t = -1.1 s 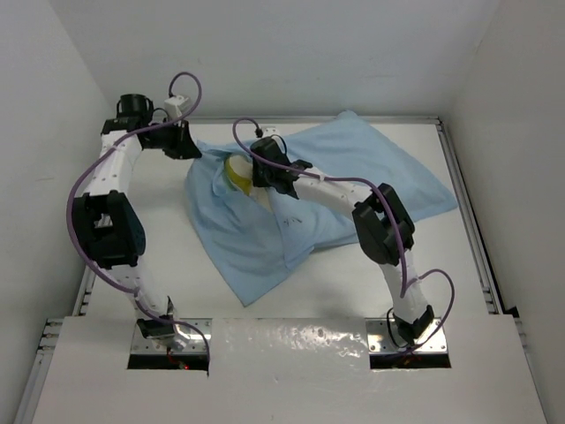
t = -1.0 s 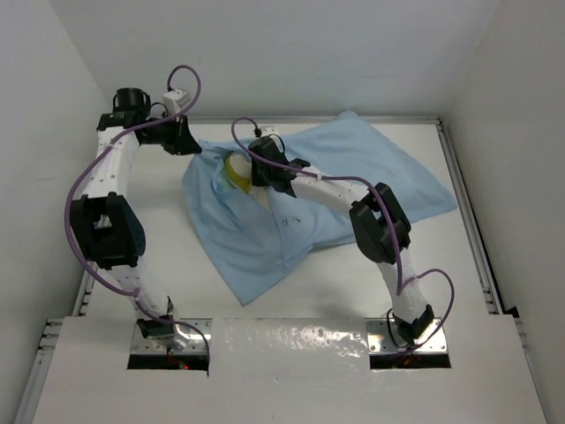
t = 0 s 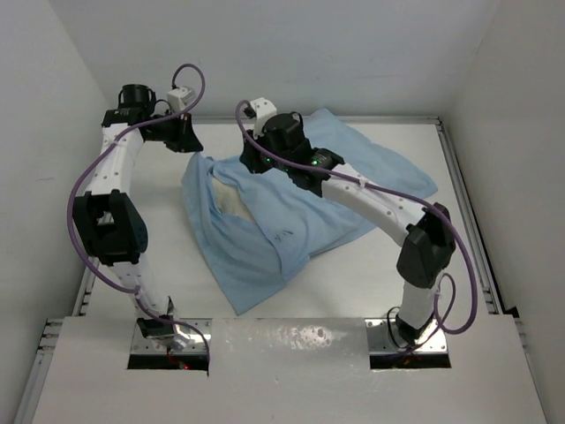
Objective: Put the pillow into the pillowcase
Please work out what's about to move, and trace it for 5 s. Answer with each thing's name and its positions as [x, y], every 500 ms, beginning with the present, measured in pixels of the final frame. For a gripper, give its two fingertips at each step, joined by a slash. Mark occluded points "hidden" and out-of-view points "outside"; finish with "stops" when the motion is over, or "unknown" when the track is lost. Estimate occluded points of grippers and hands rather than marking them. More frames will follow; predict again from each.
blue and green pillowcase: [295, 203] [295, 203] [295, 203] [295, 203] [295, 203] [298, 195] [294, 193] [291, 196] [290, 192] [284, 175] [283, 174]
robot's left gripper: [203, 147]/[204, 148] [200, 148]/[201, 148] [199, 149]/[200, 149] [198, 149]/[199, 149] [198, 149]/[199, 149] [186, 155]/[187, 156] [170, 139]/[176, 140] [171, 153]/[186, 165] [226, 213]/[236, 230] [181, 174]/[200, 190] [156, 214]/[172, 238]
robot's right gripper: [240, 159]/[246, 156] [214, 208]/[225, 202] [213, 213]/[222, 207] [213, 212]/[221, 206] [215, 222]/[220, 218] [237, 190]/[238, 190] [243, 165]/[261, 166] [387, 145]/[392, 147] [351, 185]/[359, 187] [316, 188]/[332, 192] [389, 202]/[410, 221]

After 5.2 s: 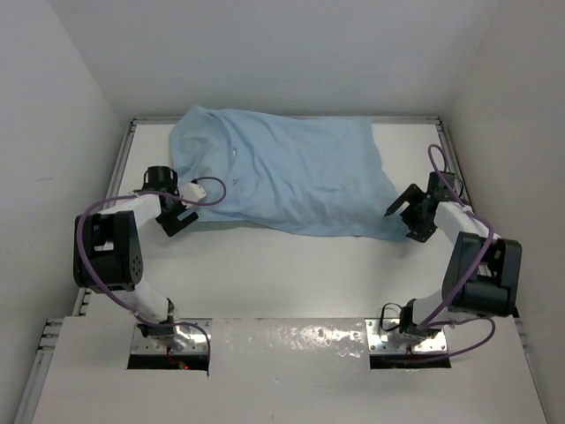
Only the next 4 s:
blue and green pillowcase: [282, 174] [282, 174] [282, 173] [277, 139] [280, 172] [266, 228] [261, 219] stops
robot's left gripper: [157, 206]/[174, 230] [175, 208]/[182, 218] [165, 199]/[165, 200] [92, 97]/[93, 98] [48, 50]/[51, 52] [123, 134]/[132, 134] [103, 152]/[128, 152] [125, 202]/[154, 203] [136, 221]/[164, 220]
robot's right gripper: [387, 214]/[407, 234] [397, 223]/[403, 229] [407, 208]/[407, 209] [450, 114]/[451, 114] [518, 104]/[519, 104] [408, 101]/[431, 120] [392, 129]/[421, 143] [384, 207]/[414, 219] [379, 228]/[406, 242]

